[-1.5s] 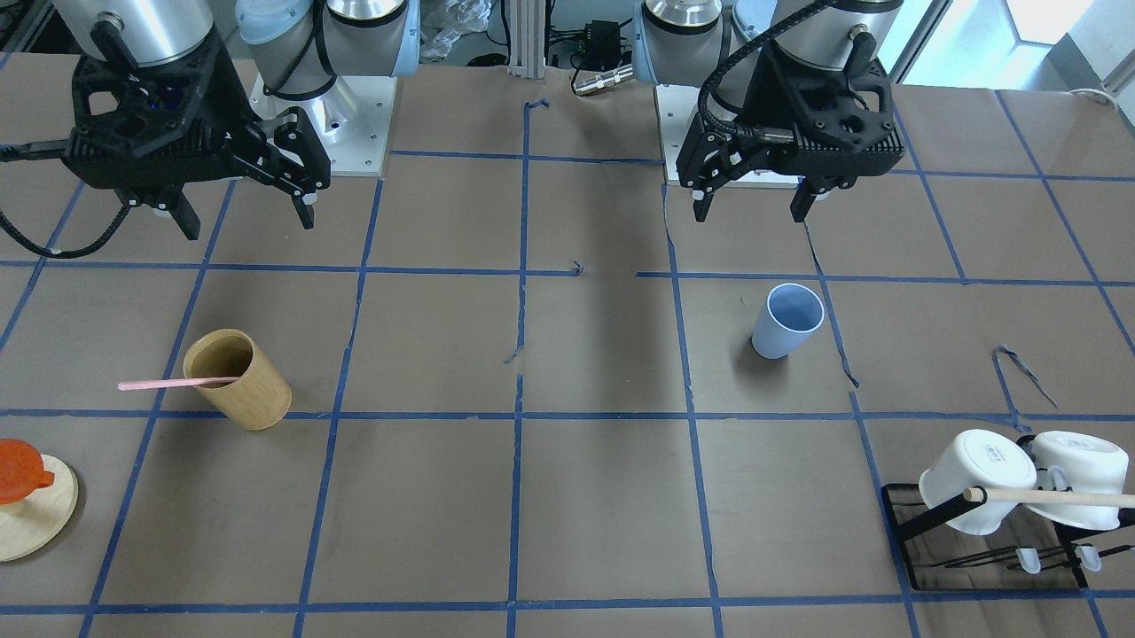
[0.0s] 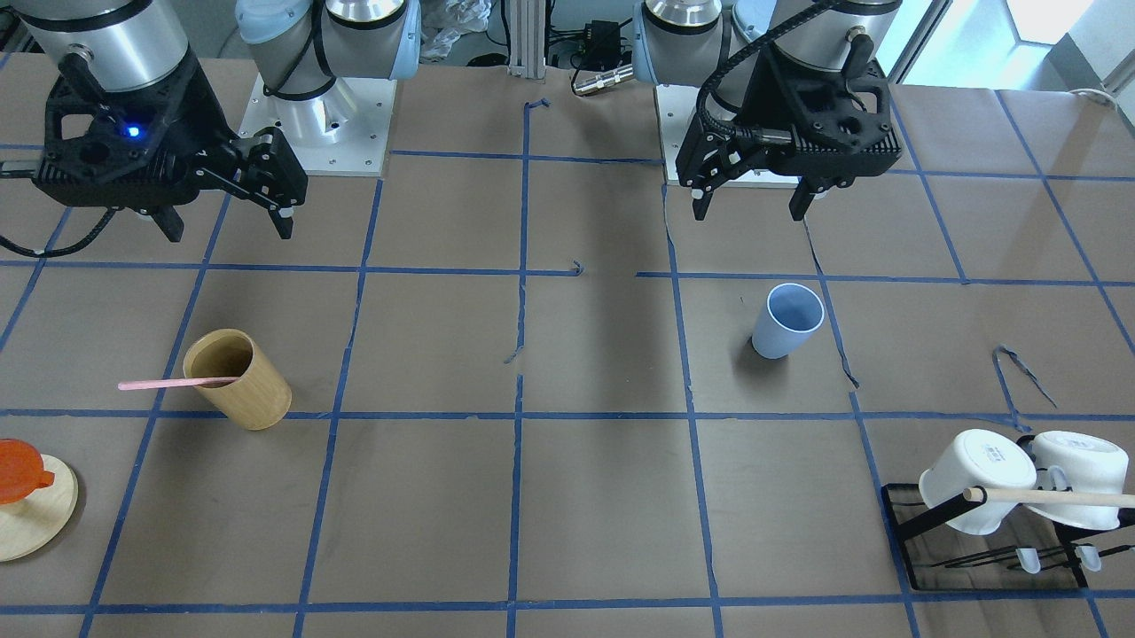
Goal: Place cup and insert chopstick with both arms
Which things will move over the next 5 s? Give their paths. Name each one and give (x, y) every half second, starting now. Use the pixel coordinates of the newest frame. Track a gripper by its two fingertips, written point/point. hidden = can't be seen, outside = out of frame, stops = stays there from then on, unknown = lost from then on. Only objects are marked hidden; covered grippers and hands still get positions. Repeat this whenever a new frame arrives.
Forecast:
light blue cup: (787, 321) (787, 321) (787, 321) (787, 321) (787, 321) (787, 323) (780, 350) (710, 402) (613, 466) hidden hidden
pink chopstick: (184, 383) (184, 383) (184, 383) (184, 383) (184, 383) (184, 383) (184, 383) (179, 378) (171, 372) (143, 356) (109, 337)
robot's left gripper: (786, 215)/(699, 216) (788, 213)/(701, 215) (792, 232)/(712, 234) (803, 281)/(740, 284) (781, 301)/(728, 300) (764, 311)/(745, 311) (765, 337)/(762, 337) (700, 379)/(697, 380) (590, 446)/(587, 447) (518, 499)/(514, 500) (504, 496)/(484, 503)
robot's right gripper: (286, 233)/(186, 235) (278, 239)/(179, 240) (184, 291)/(88, 279) (162, 361)/(89, 333) (171, 401)/(105, 372) (170, 401)/(117, 378) (163, 388)/(136, 377) (151, 384)/(141, 380) (137, 377)/(131, 375) (87, 353)/(81, 350) (46, 324)/(38, 321)

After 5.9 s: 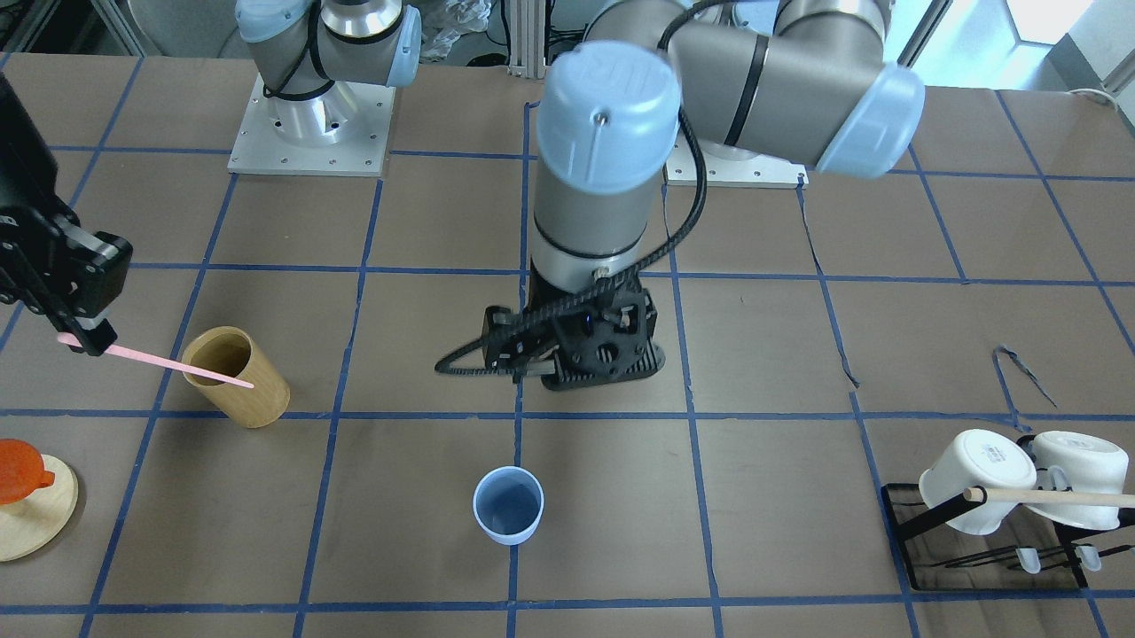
pink chopstick: (156, 362) (247, 389) (339, 416) (430, 443) (457, 465) (484, 487) (492, 496) (486, 504) (475, 513) stops
robot's left gripper: (600, 372)/(516, 387) (650, 244)/(568, 248) (723, 219)/(641, 219) (761, 219)/(676, 217) stops
robot's right gripper: (103, 345)/(93, 343) (230, 388)/(220, 387) (333, 412)/(324, 412) (420, 422)/(411, 423) (467, 446)/(458, 447) (480, 475)/(472, 476) (487, 483)/(478, 484) (500, 468)/(444, 474) (363, 389)/(258, 385) (290, 244)/(187, 247) (285, 194)/(181, 202)

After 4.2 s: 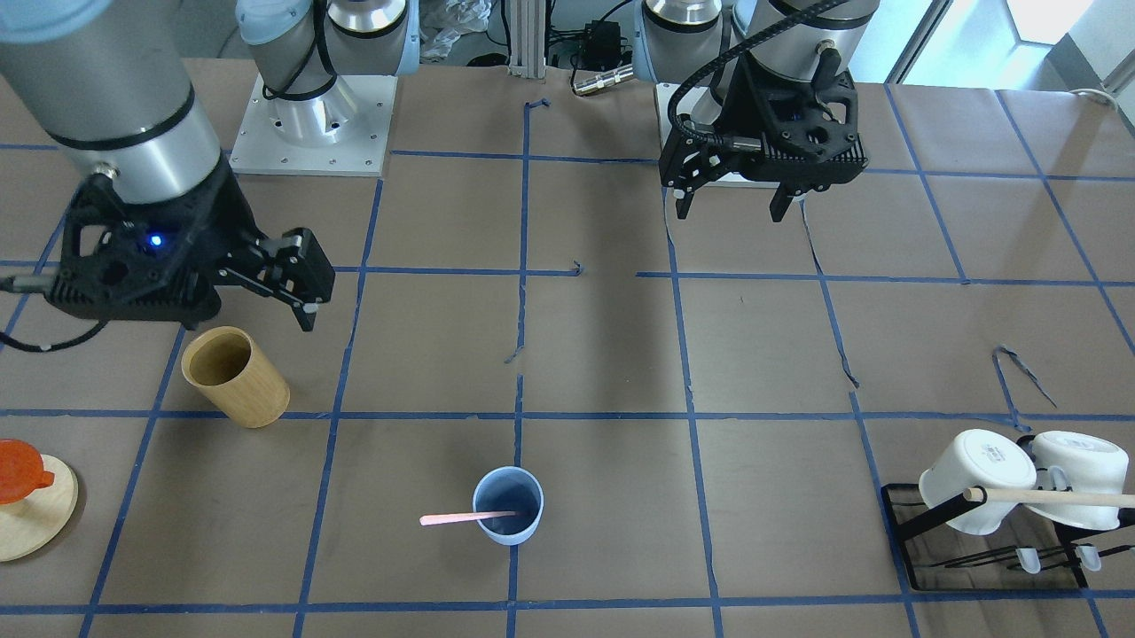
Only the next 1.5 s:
robot's right gripper: (310, 324)/(206, 322) (288, 202)/(184, 208) (297, 192)/(195, 203) (303, 185)/(202, 199)

